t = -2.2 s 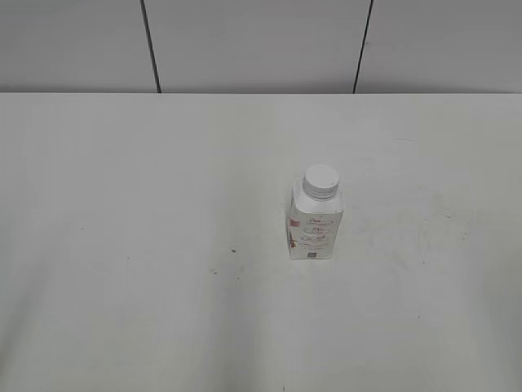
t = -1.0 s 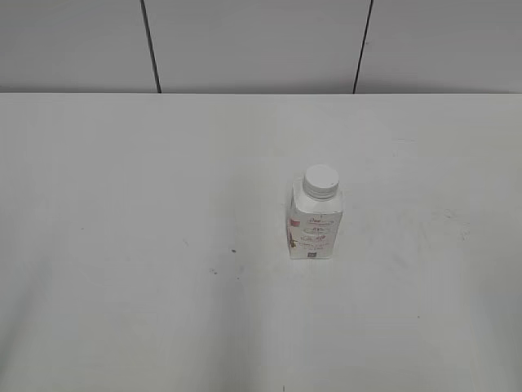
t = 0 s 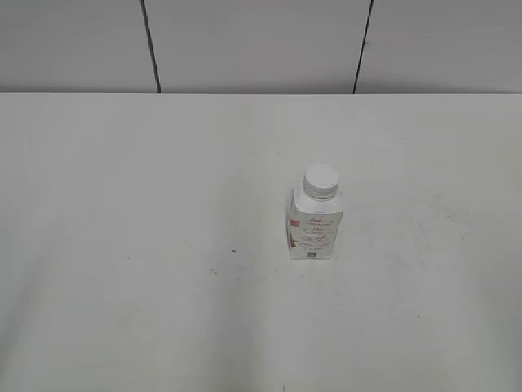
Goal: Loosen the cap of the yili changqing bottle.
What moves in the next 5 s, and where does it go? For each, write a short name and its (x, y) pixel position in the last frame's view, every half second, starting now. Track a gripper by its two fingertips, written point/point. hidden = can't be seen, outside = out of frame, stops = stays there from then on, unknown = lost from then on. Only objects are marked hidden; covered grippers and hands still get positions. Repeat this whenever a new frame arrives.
robot's left gripper: outside outside outside outside outside outside outside/(32, 125) (85, 152)/(111, 168) (145, 161)/(161, 182) (165, 159)/(178, 181) (224, 193)/(230, 219)

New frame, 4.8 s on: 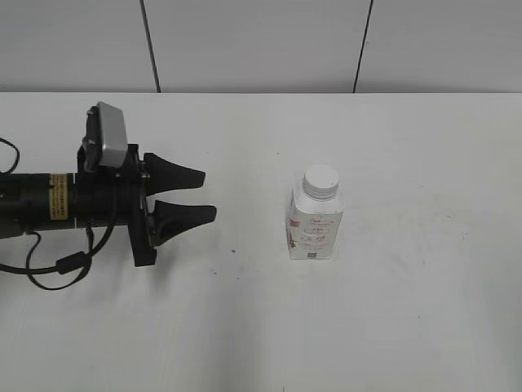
robot's left gripper: (207, 186)/(214, 211) (246, 192)/(255, 227) (284, 188)/(293, 223) (296, 196)/(305, 231) (306, 199)/(314, 232) (307, 204)/(313, 226) stops
robot's right gripper: outside outside outside outside outside outside outside outside outside (496, 182)/outside (412, 146)/(446, 145)

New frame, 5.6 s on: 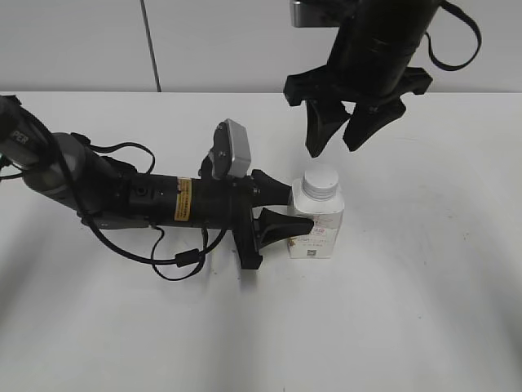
white bottle cap: (321, 180) (321, 180) (321, 180) (321, 180) (321, 180) (321, 180) (322, 176) (329, 153) (344, 134) (390, 140) (454, 151)
robot's right gripper: (315, 152)/(348, 147) (295, 169)/(335, 161) (296, 185)/(335, 177) (302, 189)/(331, 183) (310, 195)/(323, 176) (320, 197)/(316, 174) (322, 193)/(316, 170) (327, 173)/(323, 149) (326, 147)/(352, 133) (361, 126)/(392, 119) (434, 154)/(465, 150)

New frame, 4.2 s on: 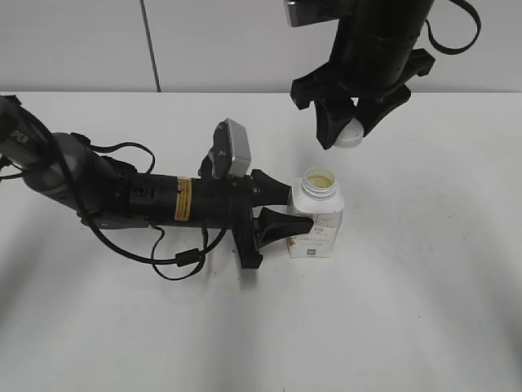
white bottle cap: (347, 133) (411, 144) (450, 170) (426, 196) (406, 211) (401, 213) stops
robot's left gripper: (306, 205)/(312, 225) (306, 205)/(312, 225) (306, 205)/(312, 225) (307, 205)/(312, 225) (307, 205)/(312, 225) (306, 198)/(315, 232) (290, 209)/(295, 244) (237, 153)/(251, 180) (120, 70)/(154, 93) (60, 62)/(101, 79) (21, 108)/(63, 123)
robot's right gripper: (325, 145)/(354, 135) (395, 121)/(426, 116) (429, 176)/(459, 172) (400, 202)/(426, 199) (390, 211)/(420, 207) (385, 202)/(424, 197) (390, 176)/(429, 170) (398, 135)/(439, 126) (404, 98)/(447, 89) (423, 103)/(467, 92) (431, 78)/(476, 68)

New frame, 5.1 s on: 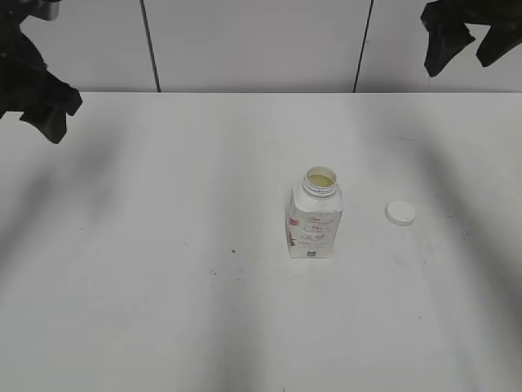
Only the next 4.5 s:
robot's left gripper: (14, 112)/(56, 127) outside/(13, 140) outside outside outside outside outside stops
robot's right gripper: (434, 74)/(480, 64) (476, 64)/outside (520, 98)/outside outside outside outside outside outside outside outside

